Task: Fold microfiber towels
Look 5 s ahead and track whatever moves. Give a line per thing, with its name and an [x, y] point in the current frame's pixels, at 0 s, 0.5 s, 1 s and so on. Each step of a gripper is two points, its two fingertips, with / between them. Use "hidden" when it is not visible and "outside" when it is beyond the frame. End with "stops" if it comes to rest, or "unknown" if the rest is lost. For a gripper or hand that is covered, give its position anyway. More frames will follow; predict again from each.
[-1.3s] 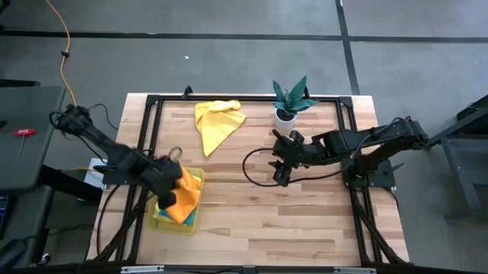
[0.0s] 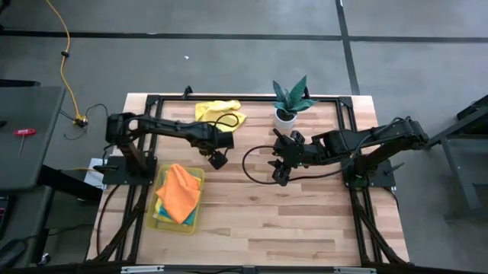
yellow microfiber towel: [216, 123] [221, 132] [226, 142] [231, 152] [229, 148] [232, 147] [234, 149] [231, 153] stops
robot's left gripper: [205, 148]/[212, 157] [203, 151]/[209, 157] [213, 156]/[213, 156] [227, 180]/[227, 180] [214, 151]/[214, 151] [225, 130]/[225, 130] [217, 133]/[217, 133] [219, 144]/[219, 144] stops
robot's right gripper: [269, 162]/[273, 155] [269, 162]/[273, 155] [274, 163]/[277, 155] [282, 169]/[284, 160] [269, 182]/[271, 175] [268, 182]/[270, 176] [265, 175]/[268, 169] [259, 168]/[263, 161] [250, 165]/[256, 156] [242, 165]/[249, 155] [246, 160]/[250, 156]

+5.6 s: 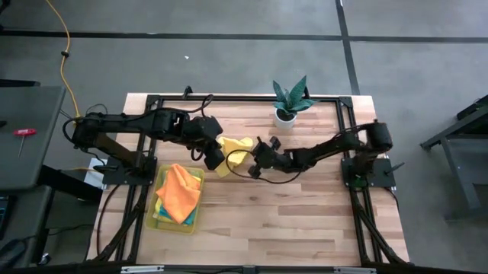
yellow microfiber towel: [232, 153] [245, 149] [260, 144] [260, 152] [259, 161] [263, 183] [265, 193] [267, 188] [265, 184] stops
robot's left gripper: [220, 147]/[220, 147] [222, 134]/[222, 134] [226, 118]/[226, 118] [227, 116]/[227, 116] [228, 170]/[228, 170] [224, 214]/[224, 214] [224, 215]/[224, 215] [236, 178]/[236, 178] [237, 167]/[237, 167] [236, 161]/[237, 163] [227, 148]/[231, 156]
robot's right gripper: [250, 153]/[251, 153] [274, 143]/[274, 143] [297, 127]/[297, 127] [299, 133]/[299, 133] [293, 171]/[293, 171] [296, 210]/[296, 210] [303, 223]/[303, 223] [305, 190]/[305, 190] [303, 184]/[303, 184] [303, 184]/[306, 182] [305, 180]/[313, 175]

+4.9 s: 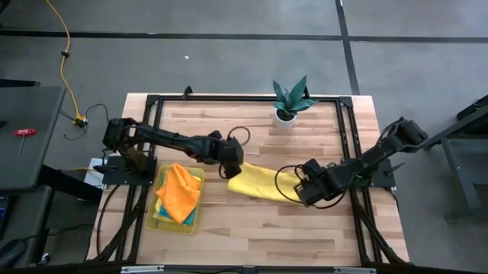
yellow microfiber towel: [265, 183] [265, 183] [265, 183] [265, 183] [285, 180] [288, 180] [283, 180] [262, 179] [256, 178] stops
robot's left gripper: [229, 150]/[232, 157] [243, 169]/[245, 177] [242, 179]/[246, 186] [245, 164]/[249, 170] [236, 143]/[241, 149] [234, 144]/[239, 150] [234, 143]/[239, 149] [234, 144]/[239, 150] [233, 175]/[233, 175] [230, 184]/[230, 184] [241, 187]/[241, 187]
robot's right gripper: [305, 181]/[313, 176] [306, 192]/[313, 188] [296, 191]/[303, 191] [296, 189]/[300, 190] [318, 178]/[318, 178] [318, 174]/[318, 174] [299, 177]/[299, 177] [274, 180]/[274, 180] [279, 176]/[279, 176] [279, 177]/[279, 177] [267, 177]/[267, 177]

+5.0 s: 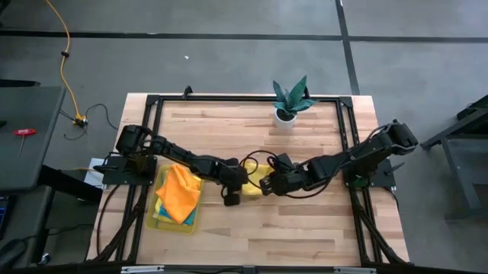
robot's left gripper: [241, 187]/[241, 187] [241, 187]/[241, 187] [240, 187]/[240, 187] [233, 181]/[233, 181] [253, 179]/[253, 179] [261, 192]/[261, 192] [257, 191]/[257, 191] [255, 194]/[255, 194] [254, 196]/[254, 196] [263, 201]/[263, 201] [272, 194]/[272, 194]
robot's right gripper: [267, 177]/[267, 177] [256, 178]/[256, 178] [252, 179]/[252, 179] [262, 169]/[269, 164] [282, 181]/[286, 178] [275, 180]/[275, 180] [269, 178]/[269, 178] [268, 167]/[268, 167] [268, 159]/[268, 159] [277, 183]/[277, 183] [280, 182]/[280, 182]

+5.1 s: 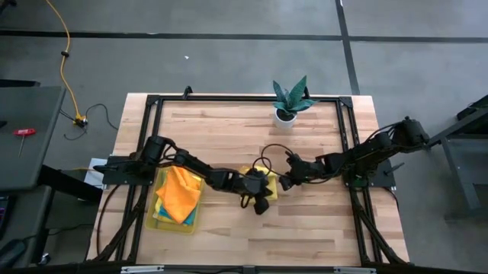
robot's left gripper: [272, 193]/[272, 193] [270, 192]/[270, 192] [268, 200]/[268, 200] [274, 200]/[274, 200] [265, 181]/[265, 181] [260, 190]/[260, 190] [248, 186]/[248, 186] [243, 175]/[243, 175] [243, 169]/[243, 169] [239, 171]/[239, 171] [243, 165]/[243, 165]
robot's right gripper: [279, 181]/[279, 181] [275, 180]/[275, 180] [273, 164]/[273, 164] [272, 156]/[272, 156] [275, 187]/[275, 187] [266, 205]/[266, 205] [270, 204]/[270, 204] [271, 191]/[271, 191] [279, 190]/[281, 188] [267, 197]/[275, 192] [271, 195]/[273, 195]

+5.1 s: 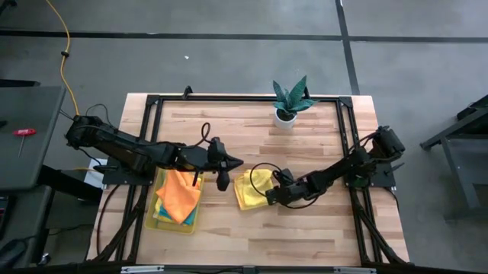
yellow microfiber towel: [255, 189] [269, 190] [279, 205] [282, 204] [284, 210] [283, 210] [283, 208] [283, 207] [282, 207] [279, 209] [274, 207]
robot's left gripper: [243, 163]/[243, 163] [248, 148]/[248, 148] [261, 155]/[261, 164] [291, 178]/[287, 190] [284, 189]/[279, 199] [264, 185]/[259, 194] [266, 172]/[263, 182] [279, 178]/[272, 195] [285, 186]/[276, 203] [285, 194]/[276, 207] [266, 194]/[266, 195]
robot's right gripper: [272, 194]/[272, 194] [278, 190]/[278, 190] [283, 204]/[283, 204] [286, 203]/[286, 203] [287, 206]/[287, 206] [287, 206]/[287, 206] [288, 206]/[288, 206] [288, 206]/[288, 206] [287, 207]/[287, 207] [286, 207]/[286, 207] [282, 199]/[282, 198]

